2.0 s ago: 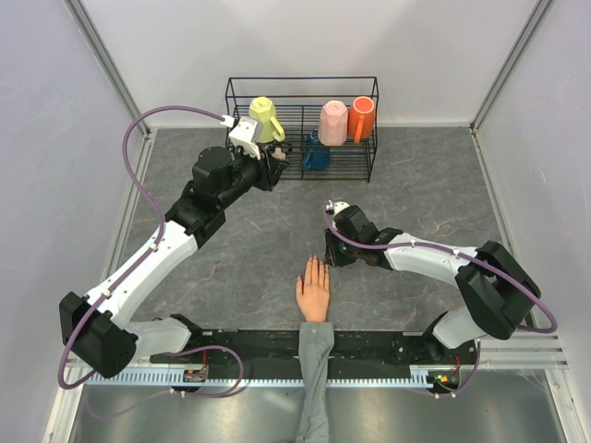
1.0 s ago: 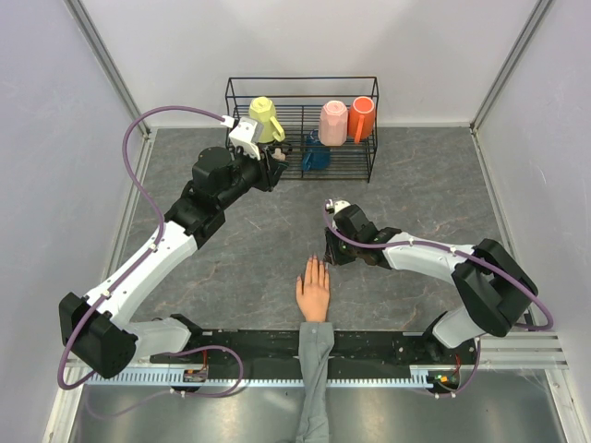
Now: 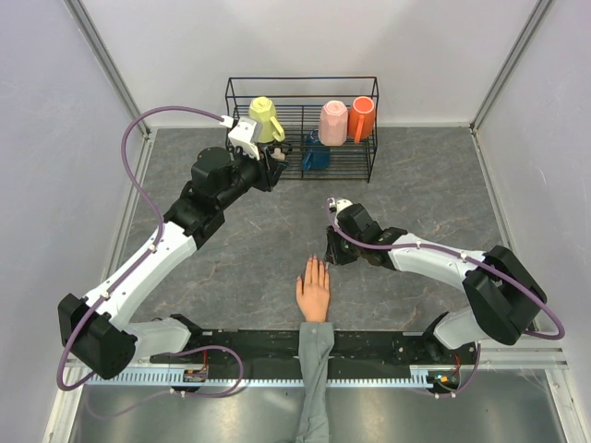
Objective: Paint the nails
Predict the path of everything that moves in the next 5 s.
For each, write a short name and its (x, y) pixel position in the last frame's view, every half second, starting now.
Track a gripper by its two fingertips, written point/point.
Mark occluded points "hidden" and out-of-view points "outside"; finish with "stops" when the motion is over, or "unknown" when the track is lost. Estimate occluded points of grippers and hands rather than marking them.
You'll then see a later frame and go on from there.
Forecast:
nail polish bottle: (278, 155) (278, 155) (278, 155) (278, 155) (278, 155) (277, 154) (276, 173) (275, 222) (275, 236) (274, 240) (273, 241)
white brush cap: (330, 258) (330, 260) (330, 260) (330, 261) (331, 262) (332, 259) (337, 239) (331, 207) (290, 214) (277, 225) (276, 228)
robot's left gripper: (282, 160)/(287, 162) (282, 160)/(287, 162) (282, 160)/(287, 162) (282, 160)/(287, 162) (281, 160)/(286, 161) (281, 159)/(286, 161) (281, 162)/(286, 165) (283, 225)/(286, 230) (283, 238)/(285, 244) stops
robot's right gripper: (328, 258)/(331, 257) (328, 259)/(331, 258) (328, 260)/(331, 259) (328, 261)/(331, 260) (328, 262)/(331, 261) (329, 259)/(332, 258) (342, 222)/(346, 221) (330, 201)/(334, 200) (292, 189)/(295, 186) (273, 222)/(277, 219) (275, 222)/(279, 220)

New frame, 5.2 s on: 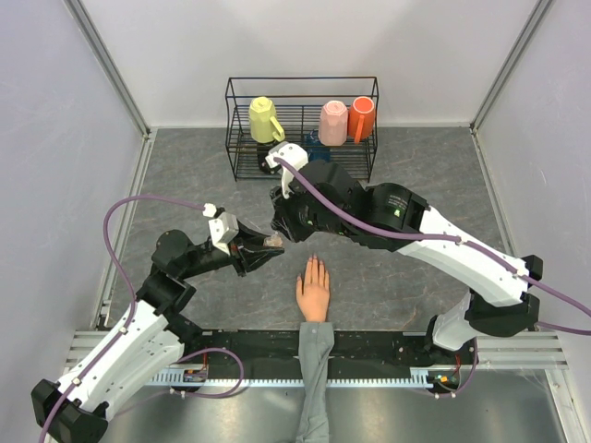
robot's right gripper: (275, 222)/(279, 219) (273, 225)/(277, 222) (276, 225)/(279, 222) (276, 226)/(279, 223) (275, 225)/(279, 222) (273, 226)/(277, 223) (274, 226)/(278, 223) (276, 227)/(280, 224) (275, 228)/(279, 225) (274, 233)/(277, 230) (272, 239)/(275, 236)

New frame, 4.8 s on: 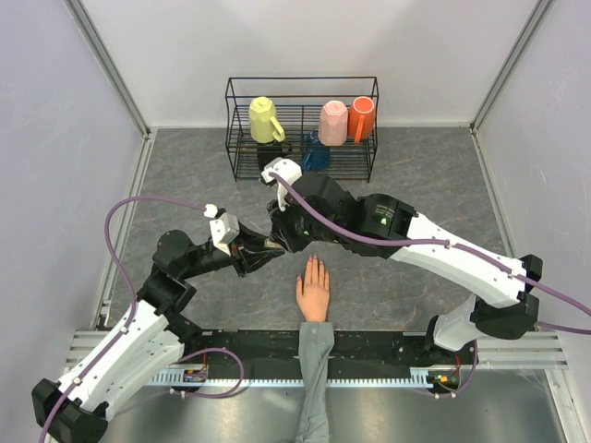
nail polish bottle: (273, 243) (271, 247) hidden (283, 269) (283, 269) (283, 269) (282, 268) hidden hidden (281, 271) (281, 272)
robot's left gripper: (282, 243)/(284, 249) (279, 250)/(281, 256) (281, 249)/(283, 254) (291, 271)/(291, 277) (291, 274)/(290, 280) (291, 273)/(290, 279) (287, 266)/(287, 272) (271, 247)/(274, 253) (281, 252)/(283, 258) (291, 273)/(290, 279) (291, 277)/(290, 283)
robot's right gripper: (273, 235)/(277, 232) (270, 243)/(274, 241) (262, 244)/(293, 228) (280, 252)/(290, 231) (284, 264)/(288, 249) (284, 265)/(286, 257) (279, 260)/(281, 257) (262, 240)/(265, 239) (258, 250)/(289, 230) (278, 273)/(284, 255) (282, 273)/(288, 253)

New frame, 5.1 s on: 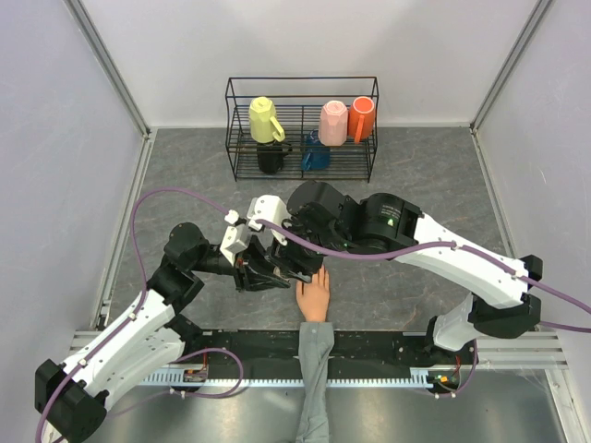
nail polish bottle: (281, 272) (280, 271) (275, 262) hidden (281, 268) (273, 275) (268, 279) hidden hidden hidden (260, 272)
white brush cap: hidden hidden hidden hidden (283, 259) (275, 267) (271, 270) hidden hidden hidden (261, 265)
robot's left gripper: (291, 277)/(290, 283) (291, 278)/(290, 284) (279, 255)/(281, 261) (273, 245)/(275, 251) (288, 266)/(288, 272) (284, 282)/(281, 289) (282, 284)/(280, 291) (281, 287)/(279, 294) (273, 235)/(276, 241) (267, 226)/(271, 231) (274, 274)/(273, 282)
robot's right gripper: (282, 274)/(288, 253) (281, 271)/(283, 265) (271, 250)/(272, 249) (248, 244)/(278, 233) (291, 263)/(309, 233) (276, 281)/(277, 259) (269, 284)/(267, 268) (265, 280)/(265, 276) (258, 233)/(261, 230) (250, 226)/(264, 221) (263, 274)/(275, 251)

